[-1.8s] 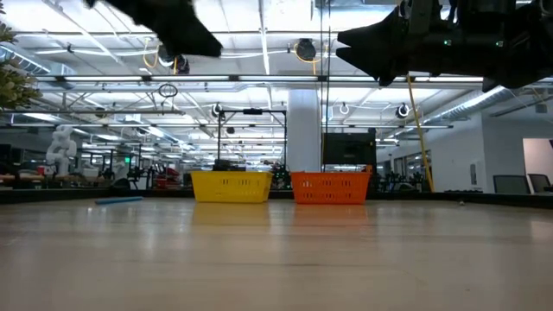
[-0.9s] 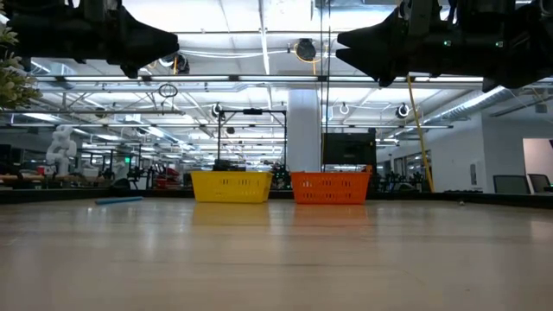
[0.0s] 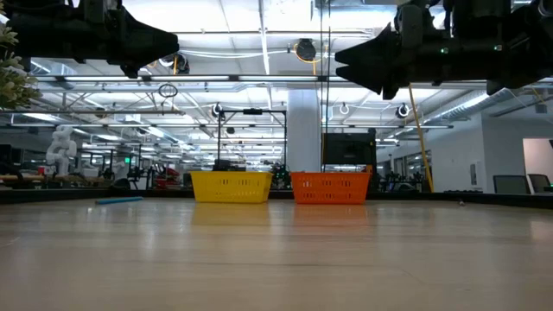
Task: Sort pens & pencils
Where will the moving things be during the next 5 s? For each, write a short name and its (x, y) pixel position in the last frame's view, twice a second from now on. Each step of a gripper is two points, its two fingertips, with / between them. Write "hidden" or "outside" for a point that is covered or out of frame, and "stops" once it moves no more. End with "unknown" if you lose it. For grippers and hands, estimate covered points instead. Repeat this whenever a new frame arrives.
yellow pen: hidden hidden hidden hidden hidden hidden hidden hidden (546, 9) hidden (346, 126)
robot's right gripper: (336, 60)/(337, 74) (336, 60)/(337, 76) (383, 75)/(378, 101) outside outside outside outside outside outside outside (425, 147)/(426, 149)

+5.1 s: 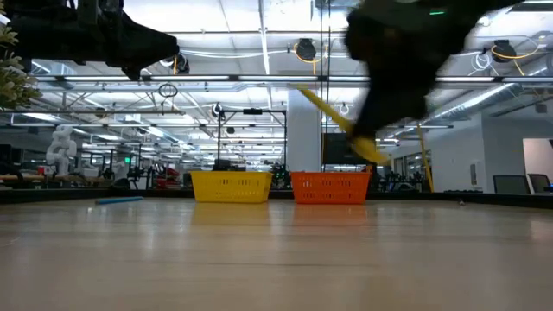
yellow pen: (346, 126) (282, 72) (257, 57) (243, 68) (243, 69) (244, 70) (227, 69) (186, 54) (184, 56) (192, 69) (227, 138)
robot's left gripper: (180, 48)/(177, 41) (191, 41)/(188, 32) (210, 52)/(208, 44) (243, 57)/(242, 49) (257, 62)/(257, 50) (257, 55)/(257, 54) (238, 56)/(239, 55) (194, 38)/(194, 37) (195, 43)/(195, 41) (207, 61)/(207, 59) (243, 135)/(244, 136)
robot's right gripper: (355, 130)/(356, 131) (256, 60)/(256, 61) (263, 82)/(264, 83) (245, 89)/(246, 90) (245, 89)/(245, 90) (245, 90)/(246, 91) (256, 82)/(259, 94) (295, 48)/(298, 62) (333, 35)/(332, 52) stops

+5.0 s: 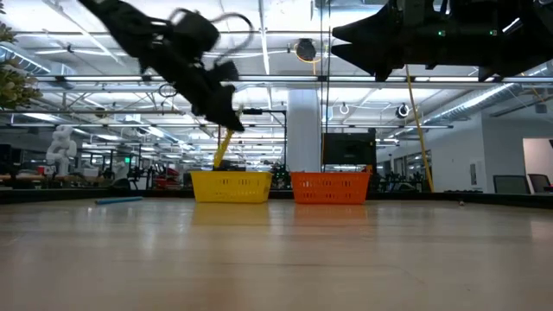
yellow pen: (227, 138) (221, 174) hidden hidden hidden hidden hidden hidden hidden hidden hidden
robot's left gripper: (243, 135)/(244, 136) (247, 154)/(249, 157) (228, 109)/(232, 111) (197, 35)/(195, 28) (183, 42)/(181, 35) (187, 44)/(185, 36) outside outside outside outside outside
robot's right gripper: (333, 35)/(332, 52) (333, 35)/(332, 52) (333, 36)/(332, 52) (333, 36)/(332, 53) (333, 39)/(332, 54) (333, 40)/(332, 56) (333, 44)/(332, 60) (333, 46)/(332, 62) (334, 56)/(333, 74) (335, 63)/(334, 81) (335, 63)/(334, 81)

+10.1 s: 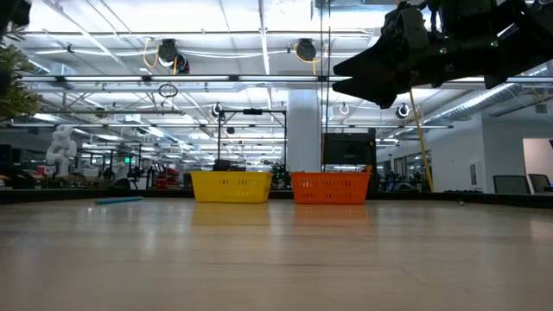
robot's left gripper: outside outside outside outside outside (217, 2)/(217, 2) outside (156, 20)/(149, 9) outside outside outside

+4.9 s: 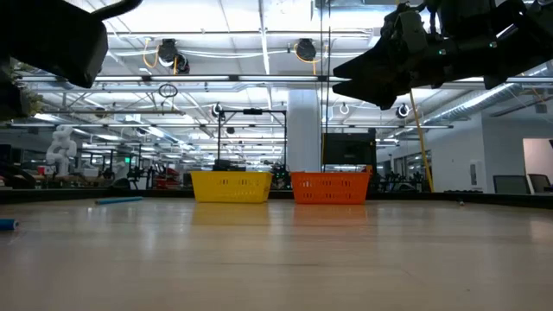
yellow pen: hidden hidden hidden (6, 228) (9, 225) (9, 225) (9, 225) (9, 225) (6, 228) (129, 219) (252, 210)
robot's left gripper: outside outside outside outside (38, 177)/(15, 179) outside outside outside outside (76, 138)/(72, 136) (236, 40)/(236, 40)

